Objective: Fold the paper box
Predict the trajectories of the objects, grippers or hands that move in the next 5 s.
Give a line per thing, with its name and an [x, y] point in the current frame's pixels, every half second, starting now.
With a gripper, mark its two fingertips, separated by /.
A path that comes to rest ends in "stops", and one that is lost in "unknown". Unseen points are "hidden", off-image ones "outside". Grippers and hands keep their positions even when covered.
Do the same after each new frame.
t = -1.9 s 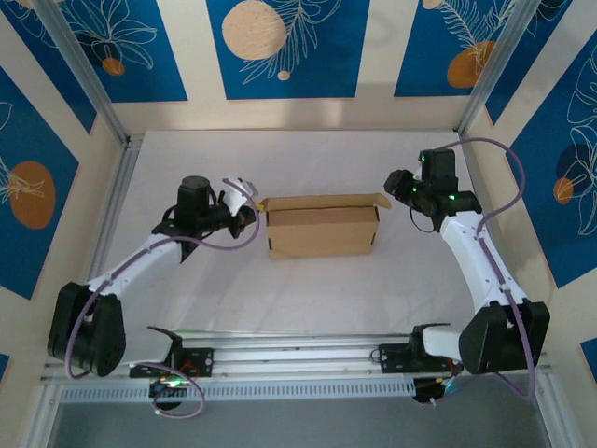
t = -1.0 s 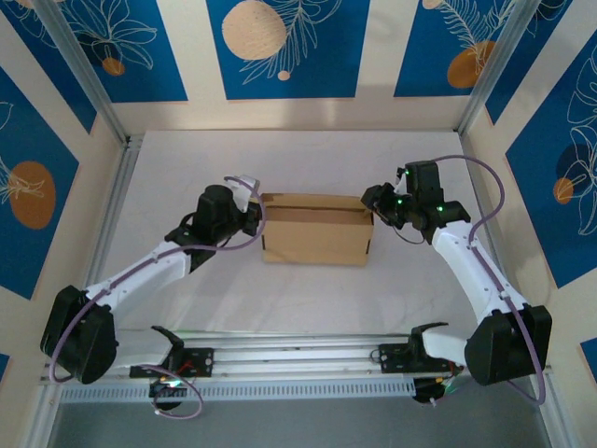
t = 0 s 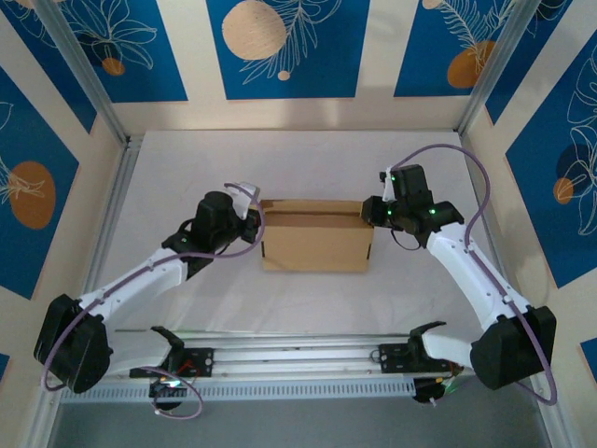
robot's left gripper: [261, 211]/[262, 211] [255, 208]/[255, 208] [257, 210]/[258, 210] [260, 211]/[260, 212] [259, 211]/[260, 211] [254, 207]/[263, 212] [256, 201]/[264, 206] [246, 200]/[260, 210] [255, 206]/[256, 207] [258, 203]/[258, 203] [259, 203]/[259, 203]

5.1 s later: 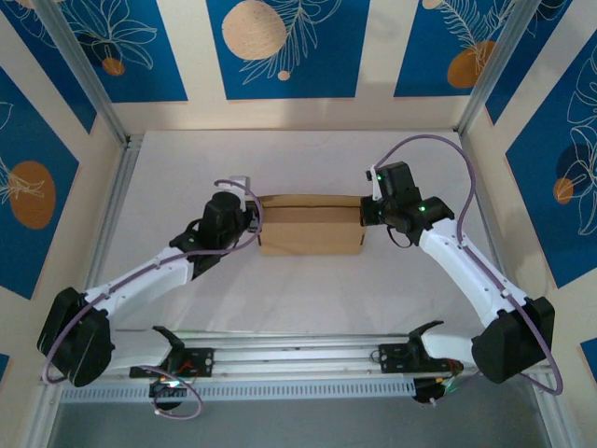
robot's left gripper: [259, 203]/[259, 203] [257, 207]/[257, 207] [257, 208]/[257, 208] stops
robot's right gripper: [366, 207]/[367, 206] [365, 206]/[366, 206] [365, 207]/[366, 207] [364, 206]/[365, 206] [364, 211]/[365, 211] [363, 215]/[364, 215] [363, 214]/[364, 214] [359, 215]/[366, 214] [357, 205]/[378, 202] [354, 164]/[365, 168] [316, 184]/[322, 186]

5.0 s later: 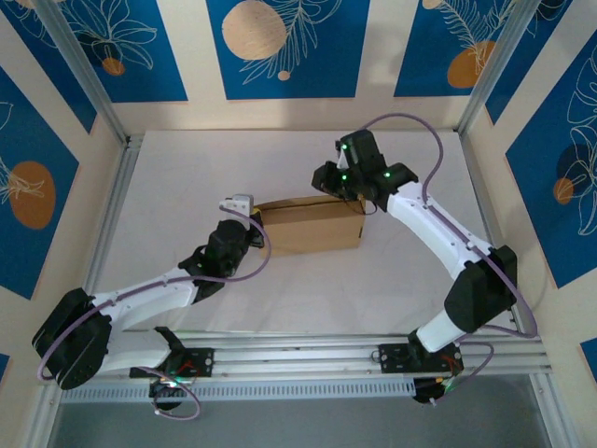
brown cardboard box: [311, 224] [311, 228] [311, 231] [312, 234] stops
robot's left gripper: [257, 212]/[257, 212] [257, 212]/[257, 213] [245, 220]/[261, 223] [249, 228]/[269, 236] [266, 225]/[286, 242] [250, 206]/[266, 209] [244, 224]/[257, 214] [238, 243]/[250, 230] [242, 246]/[256, 233] [250, 248]/[263, 236] [255, 253]/[264, 244]
robot's right gripper: [316, 181]/[322, 183] [317, 197]/[323, 199] [319, 205]/[325, 206] [321, 202]/[328, 204] [319, 203]/[326, 205] [318, 205]/[325, 206] [318, 205]/[325, 207] [319, 206]/[325, 207] [319, 206]/[325, 207] [318, 207]/[325, 208] [319, 211]/[325, 212]

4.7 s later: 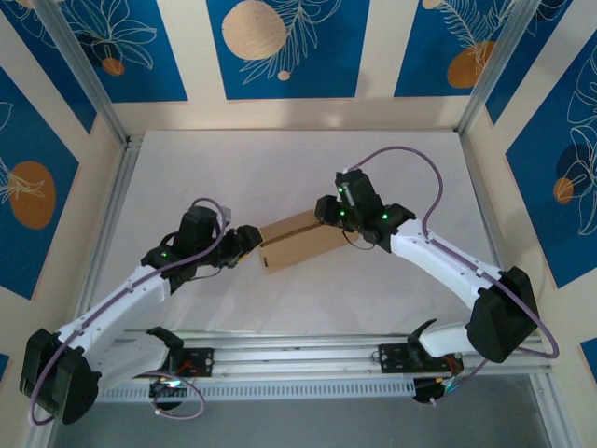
robot's left gripper: [252, 250]/[263, 240] [258, 250]/[264, 244] [255, 245]/[260, 240] [254, 243]/[259, 239] [254, 243]/[260, 239] [254, 242]/[260, 238] [254, 242]/[260, 238] [253, 241]/[260, 237] [254, 233]/[261, 230] [240, 227]/[252, 219] [251, 225]/[257, 220]
robot's right gripper: [319, 208]/[325, 209] [320, 211]/[326, 213] [330, 193]/[346, 195] [361, 206]/[375, 214] [361, 218]/[372, 226] [362, 214]/[370, 220] [364, 217]/[368, 219] [362, 215]/[369, 221] [358, 213]/[367, 218] [354, 212]/[361, 215] [352, 211]/[359, 215]

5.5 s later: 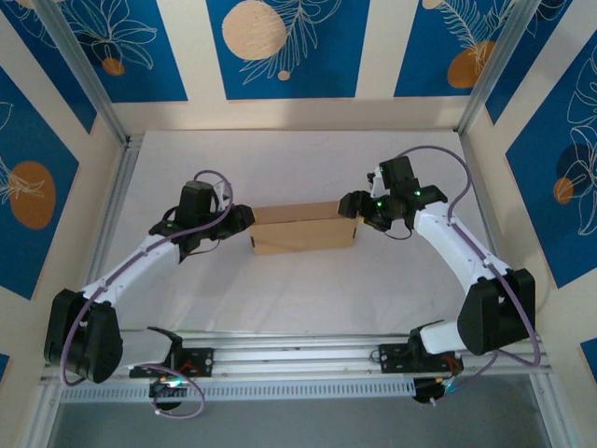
brown cardboard box: [302, 227] [299, 224] [296, 225] [294, 235] [294, 240] [293, 237] [293, 233] [293, 228] [293, 223] [294, 217] [294, 217]
robot's left gripper: [248, 221]/[254, 217] [245, 216]/[252, 212] [244, 215]/[251, 212] [240, 239]/[249, 237] [241, 271]/[250, 268] [237, 244]/[256, 240] [238, 248]/[253, 244] [246, 225]/[259, 221] [234, 215]/[265, 208] [184, 179]/[222, 180] [169, 214]/[202, 214]
robot's right gripper: [341, 212]/[360, 220] [333, 213]/[352, 217] [331, 217]/[349, 219] [330, 242]/[350, 240] [326, 265]/[346, 265] [331, 236]/[352, 241] [326, 246]/[343, 253] [327, 217]/[342, 224] [322, 203]/[349, 212] [344, 178]/[377, 173] [362, 200]/[394, 192]

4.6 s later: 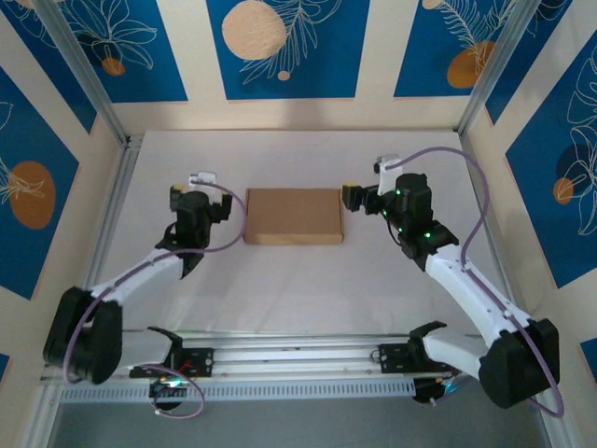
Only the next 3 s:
robot's left gripper: [184, 186]/[220, 190] [171, 221]/[203, 221] [181, 214]/[212, 217] stops
robot's right gripper: [347, 184]/[381, 176] [371, 205]/[403, 201] stops

